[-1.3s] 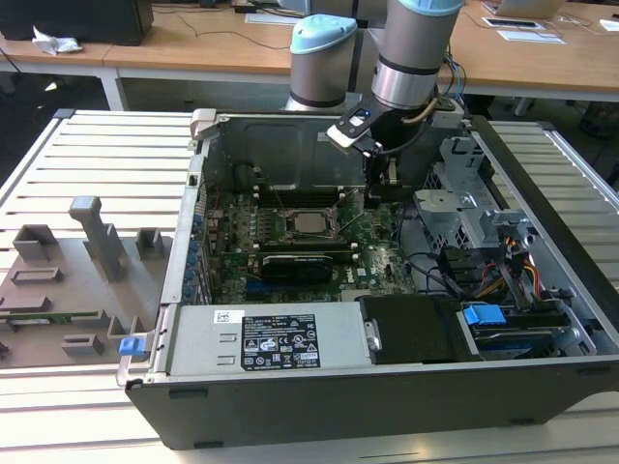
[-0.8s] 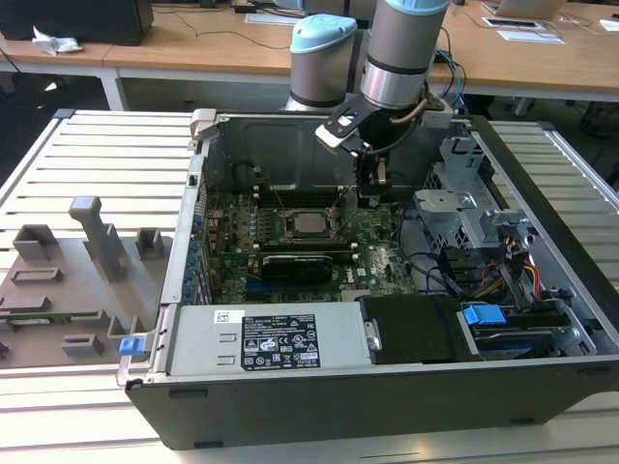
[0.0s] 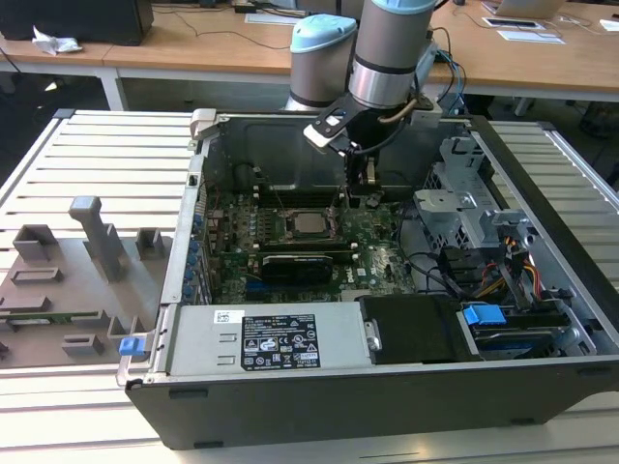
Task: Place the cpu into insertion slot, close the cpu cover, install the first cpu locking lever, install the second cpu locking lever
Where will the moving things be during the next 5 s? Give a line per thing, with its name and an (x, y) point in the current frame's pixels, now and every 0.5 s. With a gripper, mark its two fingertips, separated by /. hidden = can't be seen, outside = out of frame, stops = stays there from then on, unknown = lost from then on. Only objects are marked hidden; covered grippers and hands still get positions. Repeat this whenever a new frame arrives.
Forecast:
metal CPU socket cover: (337, 209) (329, 212) (321, 216) (314, 220) stops
gripper: (351, 208)/(351, 207) (347, 208)/(347, 207) (341, 208)/(341, 207) (338, 208)/(338, 207) (335, 208)/(335, 207) (331, 208)/(331, 208) (325, 208)/(325, 208) (320, 208)/(320, 208) (314, 208)/(314, 208) (310, 208)/(310, 208) (306, 208)/(306, 208)

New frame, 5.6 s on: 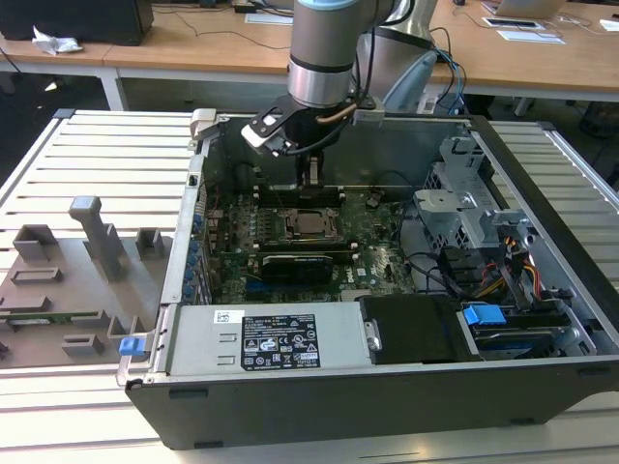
gripper: (303, 209)/(303, 208) (300, 209)/(300, 208) (299, 209)/(299, 209) (298, 211)/(298, 210) (296, 213)/(296, 213) (293, 217)/(293, 217) (290, 221)/(290, 221) (290, 222)/(290, 221) (300, 221)/(300, 221) (310, 221)/(310, 220) (317, 223)/(317, 222)

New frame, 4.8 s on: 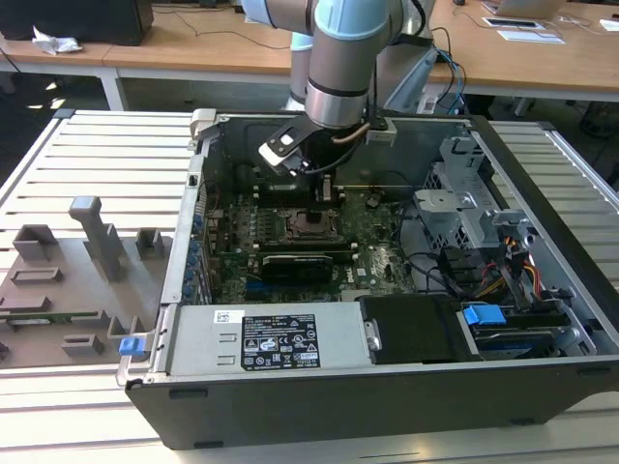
gripper: (314, 222)/(314, 221) (321, 225)/(321, 225) (324, 226)/(324, 226) (325, 222)/(325, 222) (325, 219)/(325, 219) (326, 214)/(326, 214) (326, 209)/(326, 209) (327, 203)/(327, 203) stops

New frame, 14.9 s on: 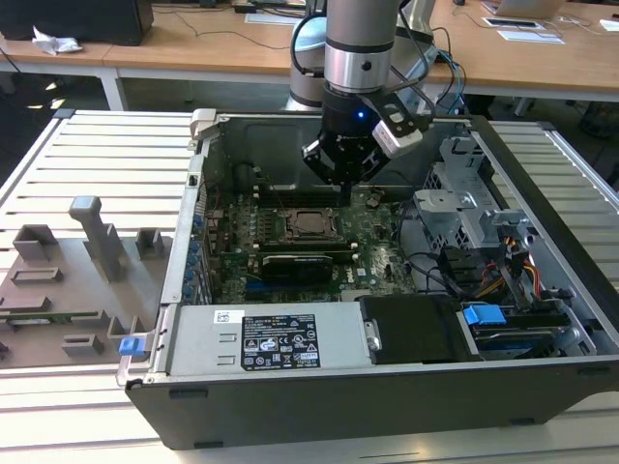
gripper: (343, 204)/(343, 204) (343, 202)/(342, 202) (336, 202)/(336, 202) (333, 202)/(332, 202) (324, 202)/(324, 202) (315, 203)/(315, 203) (313, 202)/(313, 202) (314, 197)/(313, 198) (314, 197)/(313, 197) (311, 197)/(310, 197) (302, 197)/(301, 197)

